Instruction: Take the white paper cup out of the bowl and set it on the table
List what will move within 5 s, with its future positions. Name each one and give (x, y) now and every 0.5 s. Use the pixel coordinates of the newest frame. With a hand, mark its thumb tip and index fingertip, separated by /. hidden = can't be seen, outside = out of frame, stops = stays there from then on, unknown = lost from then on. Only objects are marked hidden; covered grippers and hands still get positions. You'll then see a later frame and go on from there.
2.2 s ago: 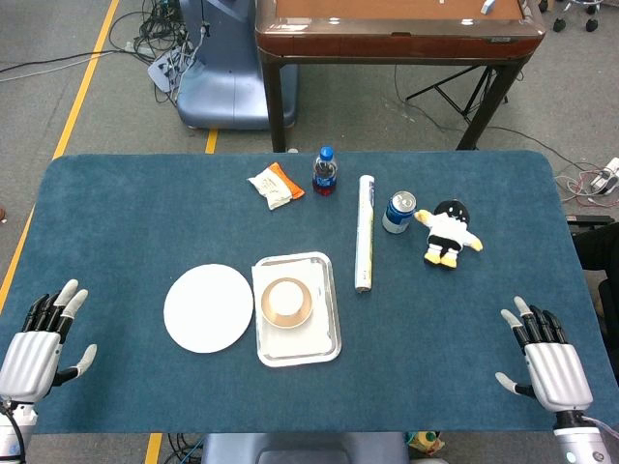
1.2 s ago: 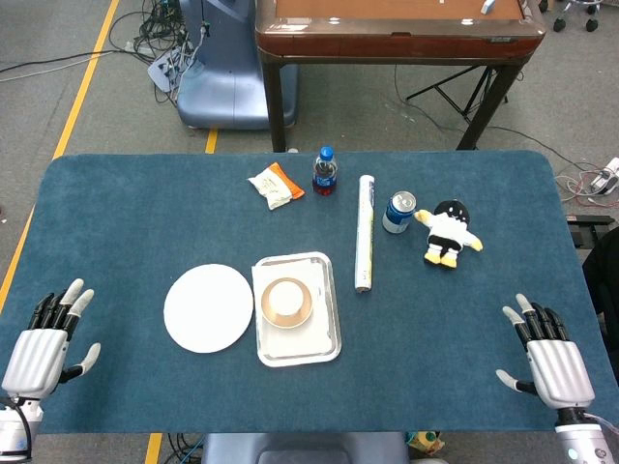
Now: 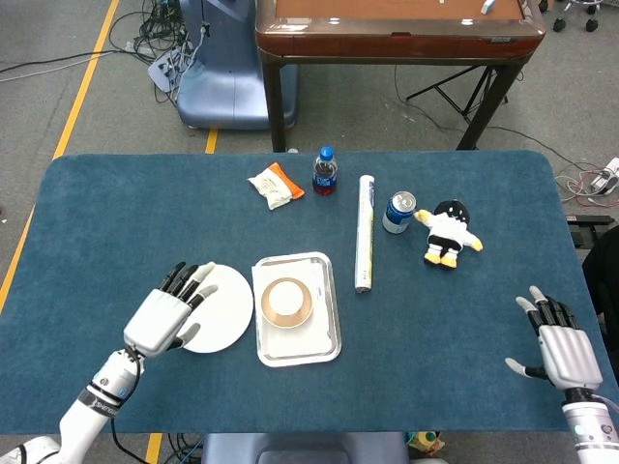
white paper cup: (286, 300) (286, 300) (286, 300) (286, 300) (286, 300) (286, 300) (286, 300) (284, 302) (281, 301) (279, 295) (277, 287)
left robot hand: (198, 325)/(216, 287) (230, 322)/(249, 290) (252, 325)/(271, 296) (263, 327)/(284, 301) (271, 328)/(292, 304) (273, 324)/(293, 304) (275, 322)/(290, 304) (279, 322)/(287, 305) (279, 320)/(286, 303) (277, 312)/(286, 296) (275, 304)/(284, 288)
right robot hand: (506, 360)/(517, 299) (510, 356)/(523, 296) (513, 354)/(527, 294) stops

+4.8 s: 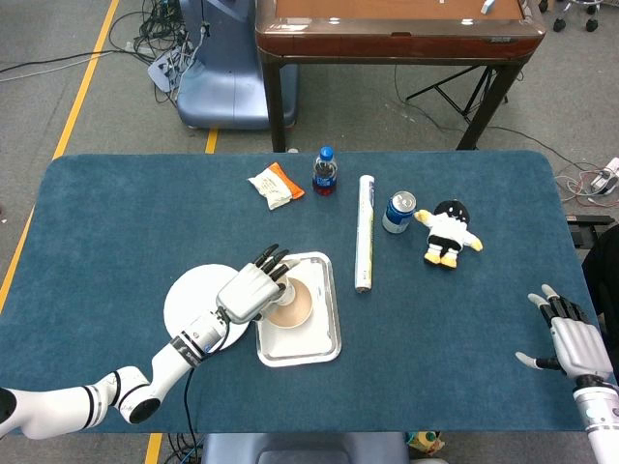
white paper cup: (278, 290) (276, 283) (278, 276) (273, 256) (264, 240) (244, 235) (237, 239) (238, 242) (228, 241) stops
left robot hand: (276, 306)/(284, 291) (274, 300)/(282, 284) (277, 292)/(287, 276) (275, 272)/(284, 257) (267, 254)/(275, 239) (246, 250)/(253, 233) (238, 253)/(244, 237) (239, 255)/(244, 240) (228, 255)/(232, 240) (229, 264)/(236, 241) (214, 262)/(222, 234)
right robot hand: (516, 354)/(529, 295) (516, 354)/(530, 295) (519, 353)/(533, 293) (519, 353)/(533, 296) (518, 352)/(531, 296) (516, 352)/(529, 295) (513, 355)/(525, 297) (510, 357)/(520, 298) (508, 356)/(518, 298) (507, 356)/(517, 298) (504, 358)/(513, 300)

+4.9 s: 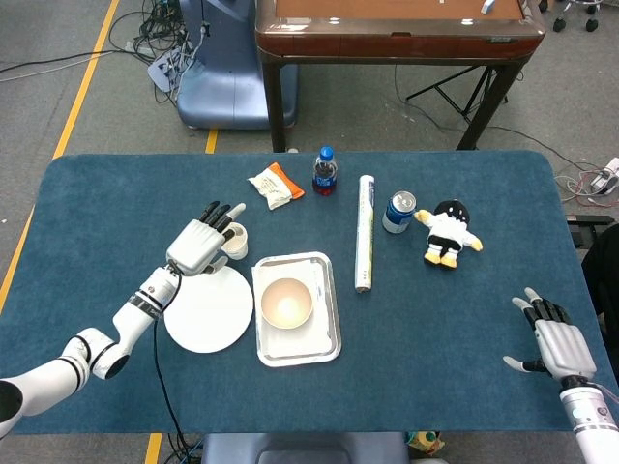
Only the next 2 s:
left robot hand: (226, 259)/(234, 232) (166, 273)/(173, 242) (108, 298)/(110, 264) (97, 321)/(98, 288) (97, 323)/(98, 290)

